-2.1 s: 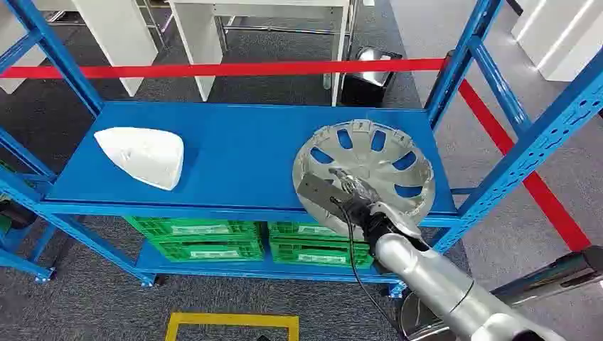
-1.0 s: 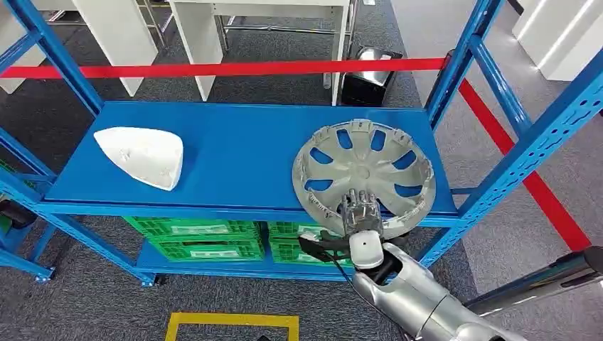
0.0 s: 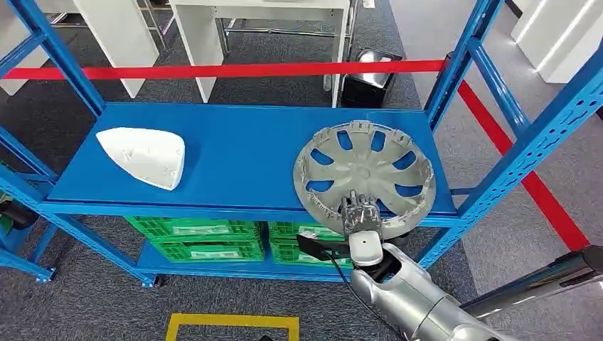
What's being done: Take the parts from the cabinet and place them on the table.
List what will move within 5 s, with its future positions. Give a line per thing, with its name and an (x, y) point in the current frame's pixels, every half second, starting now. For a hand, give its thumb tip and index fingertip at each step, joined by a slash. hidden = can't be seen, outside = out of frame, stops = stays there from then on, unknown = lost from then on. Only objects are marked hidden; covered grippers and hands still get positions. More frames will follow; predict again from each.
silver plastic wheel cover: (365, 178) (365, 179) (367, 179) (372, 180) (379, 177) (394, 154) (411, 128) (405, 124) (382, 130) (370, 134) (358, 136)
right robot hand: (352, 221)/(344, 198) (354, 217)/(345, 198) (356, 213)/(346, 199) (359, 211)/(348, 198) (365, 207)/(354, 192) (379, 179)/(379, 160) (392, 141)/(410, 122) (396, 118)/(424, 97) (399, 108)/(420, 81) (401, 102)/(417, 84) (402, 100)/(412, 86)

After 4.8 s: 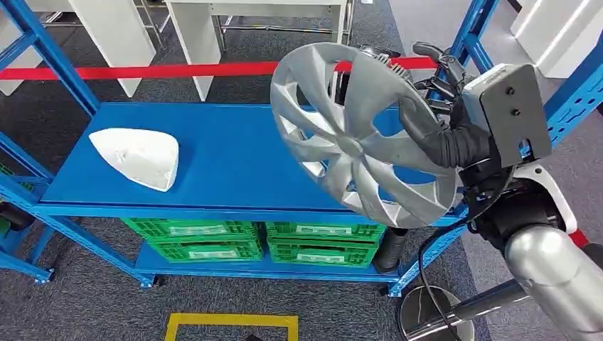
silver plastic wheel cover: (363, 136) (351, 136) (288, 170) (249, 236) (234, 263) (229, 273) (228, 274) (227, 273) (229, 274) (229, 269) (231, 266)
right robot hand: (402, 99)/(415, 86) (400, 102)/(409, 87) (385, 176)/(383, 90) (367, 262)/(353, 171) (359, 292)/(342, 200) (357, 302)/(336, 211) (357, 303)/(335, 213) (356, 303)/(335, 212) (350, 300)/(329, 210) (350, 297)/(332, 207) (352, 297)/(336, 206)

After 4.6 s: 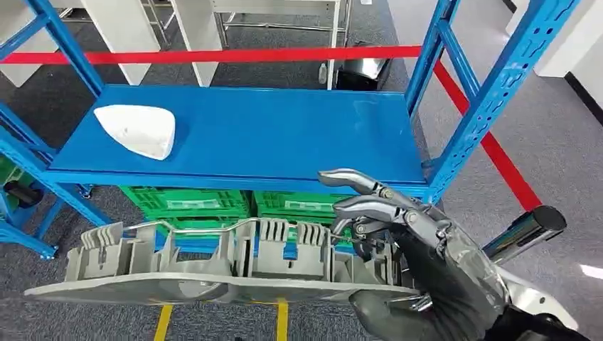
silver plastic wheel cover: (229, 268) (232, 266) (235, 264) (239, 263) (234, 266) (236, 265) (234, 261) (250, 261) (245, 259) (256, 255) (254, 252)
right robot hand: (351, 297)/(334, 206) (352, 297)/(337, 206) (354, 297)/(340, 206) (355, 296)/(342, 206) (354, 296)/(343, 206) (353, 293)/(341, 203) (351, 289)/(338, 200) (362, 292)/(352, 203) (358, 291)/(350, 202) (368, 293)/(364, 203) (370, 292)/(367, 200)

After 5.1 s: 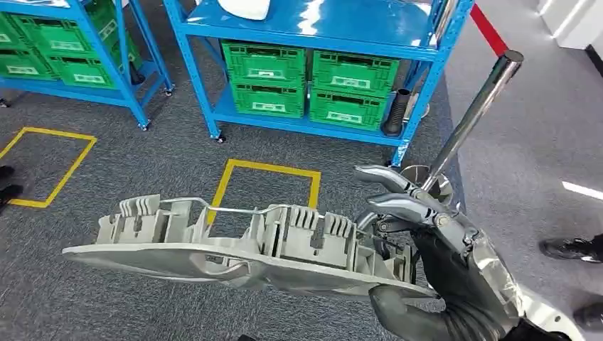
silver plastic wheel cover: (253, 252) (253, 251) (254, 251) (254, 255) (253, 264) (252, 271) (252, 274) (255, 273) (256, 272) stops
right robot hand: (370, 291)/(367, 200) (370, 290)/(366, 200) (370, 288)/(365, 200) (371, 293)/(366, 207) (373, 303)/(367, 216) (371, 309)/(363, 223) (369, 311)/(359, 225) (372, 311)/(363, 226) (369, 308)/(360, 223) (372, 308)/(363, 223) (374, 309)/(366, 223)

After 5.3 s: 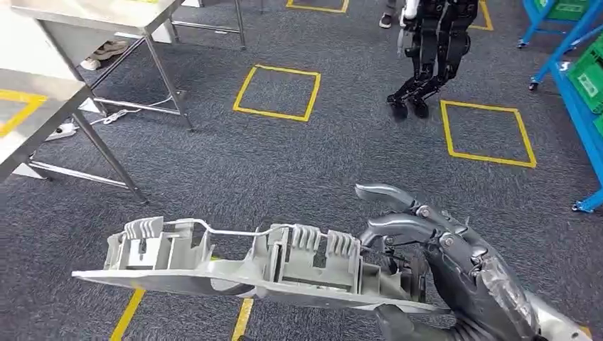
silver plastic wheel cover: (262, 269) (260, 271) (262, 271) (259, 272) (261, 272) (262, 270) (263, 269) (264, 268) (266, 263) (266, 258) (269, 252)
right robot hand: (376, 309)/(367, 223) (370, 307)/(361, 222) (376, 309)/(367, 224) (371, 307)/(362, 222) (376, 307)/(367, 222) (379, 307)/(371, 221) (379, 305)/(371, 219) (380, 304)/(372, 217) (383, 300)/(378, 212) (375, 294)/(368, 206) (383, 288)/(380, 200)

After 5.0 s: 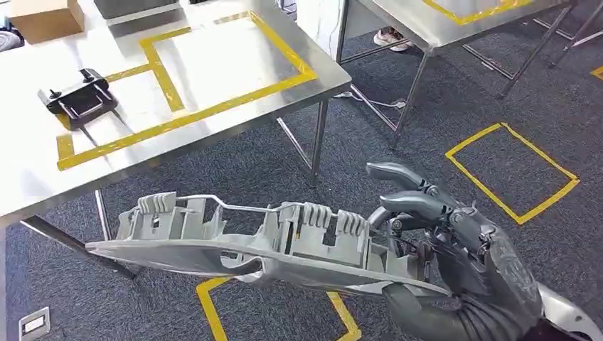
right robot hand: (383, 288)/(380, 200) (381, 284)/(376, 196) (380, 281)/(375, 193) (385, 281)/(382, 193) (378, 277)/(372, 190) (379, 276)/(373, 190) (380, 277)/(376, 189) (385, 277)/(385, 189) (379, 275)/(377, 189) (379, 274)/(377, 189) (379, 270)/(375, 183)

